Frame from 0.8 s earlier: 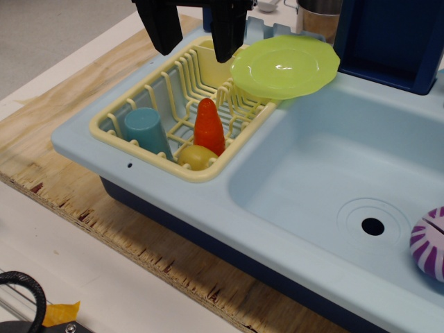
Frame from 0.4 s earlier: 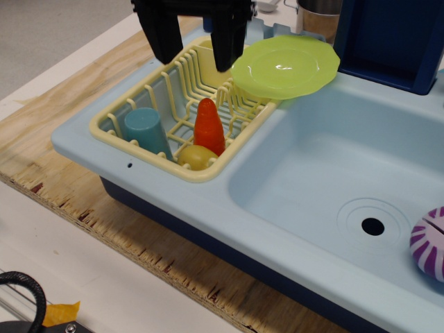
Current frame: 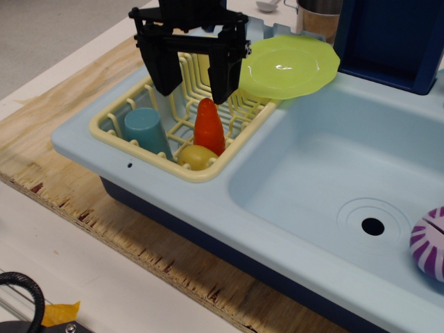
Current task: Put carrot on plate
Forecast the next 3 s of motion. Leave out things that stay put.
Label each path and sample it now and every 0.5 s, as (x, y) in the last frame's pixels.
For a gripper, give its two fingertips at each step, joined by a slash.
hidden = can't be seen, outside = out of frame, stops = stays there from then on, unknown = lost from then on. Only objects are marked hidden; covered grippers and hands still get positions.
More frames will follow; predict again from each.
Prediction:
orange toy carrot: (209, 130) (209, 130) (207, 129) (212, 108) (225, 74) (238, 41) (265, 28)
black robot gripper: (169, 94)/(221, 103) (169, 112)/(219, 120) (174, 126)/(213, 133) (186, 108)/(216, 114) (200, 73)/(229, 79) (213, 38)/(242, 45) (241, 25)/(269, 32)

